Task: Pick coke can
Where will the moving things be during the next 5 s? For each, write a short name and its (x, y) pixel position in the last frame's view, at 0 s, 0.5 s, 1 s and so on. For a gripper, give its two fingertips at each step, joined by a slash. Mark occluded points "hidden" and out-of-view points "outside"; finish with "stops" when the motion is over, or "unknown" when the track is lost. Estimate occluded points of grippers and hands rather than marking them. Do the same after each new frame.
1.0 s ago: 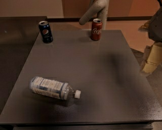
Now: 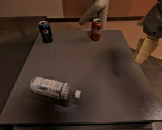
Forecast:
robot gripper: (135, 63)/(137, 24) (129, 56)/(136, 20) (123, 47)/(132, 16) (116, 44)/(126, 15) (109, 42)/(120, 17) (103, 41)/(114, 18) (97, 40)/(109, 18) (96, 36)/(106, 19) (94, 34)/(103, 19) (92, 34)/(99, 21) (93, 32)/(95, 26)

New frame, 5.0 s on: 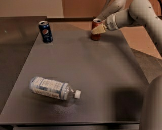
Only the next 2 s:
red Coca-Cola can: (96, 29) (98, 29) (99, 26) (101, 19) (102, 12)
robot gripper: (93, 32)/(95, 26) (94, 31)/(96, 25) (96, 29)/(97, 23) (97, 23)/(97, 18) (97, 16)/(99, 11)

